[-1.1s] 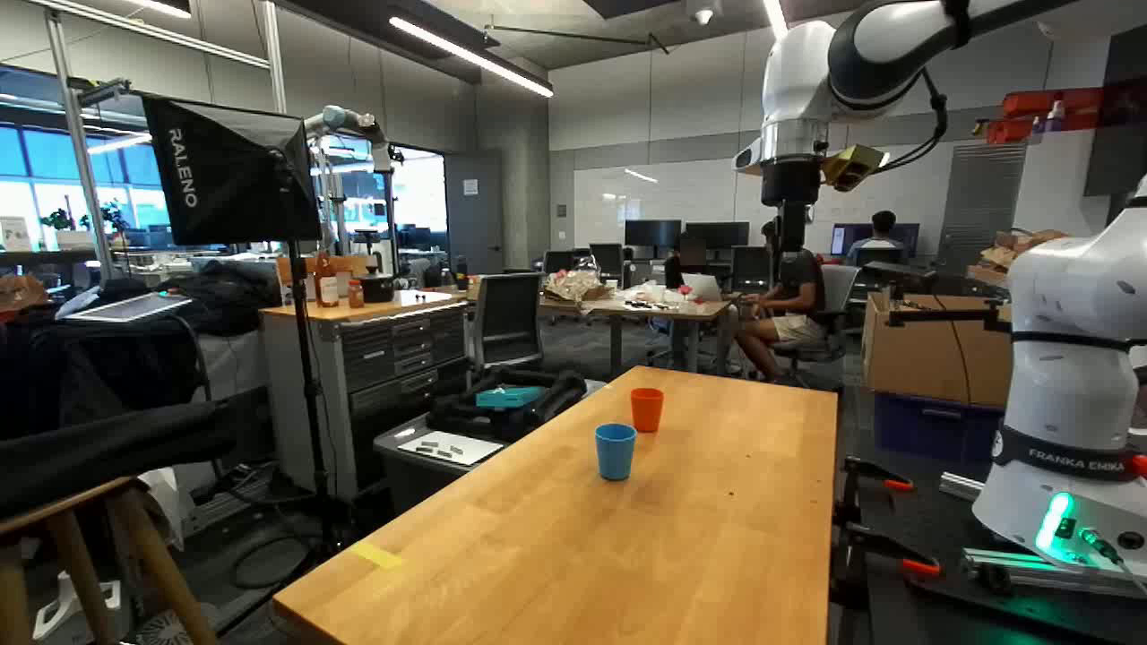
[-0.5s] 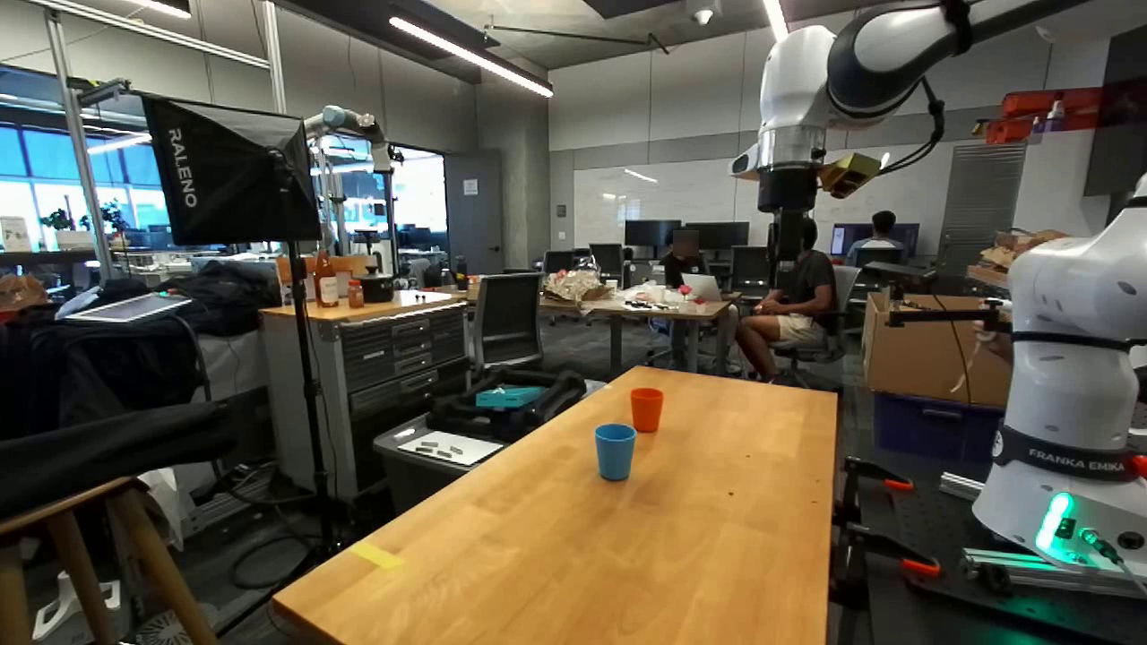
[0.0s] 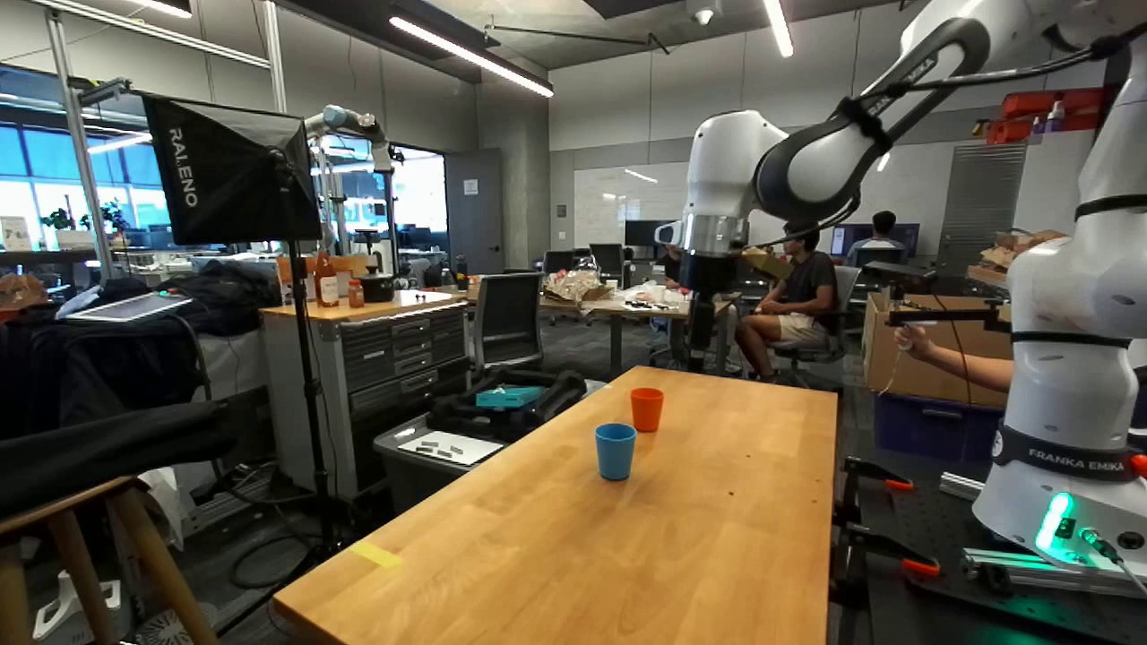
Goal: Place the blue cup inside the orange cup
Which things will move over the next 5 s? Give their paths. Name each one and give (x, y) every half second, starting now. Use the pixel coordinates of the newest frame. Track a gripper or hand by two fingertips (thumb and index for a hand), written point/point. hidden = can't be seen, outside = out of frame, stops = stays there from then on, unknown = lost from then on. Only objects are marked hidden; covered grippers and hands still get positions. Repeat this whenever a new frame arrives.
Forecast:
blue cup: (615, 451) (615, 451) (615, 451) (606, 451) (599, 439) (600, 388) (616, 351) (634, 360) (641, 387) (645, 401) (645, 401)
white handheld controller: (905, 328) (891, 342) (876, 357) (891, 348) (911, 336) (934, 331) (944, 348) (942, 361) (940, 358) (942, 347) (953, 312)
human hand: (905, 326)/(894, 333) (889, 340)/(877, 348) (873, 355)/(860, 362) (890, 346)/(877, 353) (910, 334)/(898, 341) (935, 329)/(922, 337) (945, 347)/(932, 354) (944, 359)/(930, 366) (943, 356)/(929, 363) (945, 345)/(931, 350) (953, 311)/(938, 316)
gripper: (694, 352)/(696, 370) (636, 386)/(626, 411) (609, 435)/(597, 463) (594, 451)/(586, 467) (589, 446)/(588, 447) (585, 392)/(584, 393) (605, 344)/(604, 345) (632, 359)/(630, 360) (640, 376)/(639, 377) (640, 368)/(628, 379) (622, 347)/(601, 362)

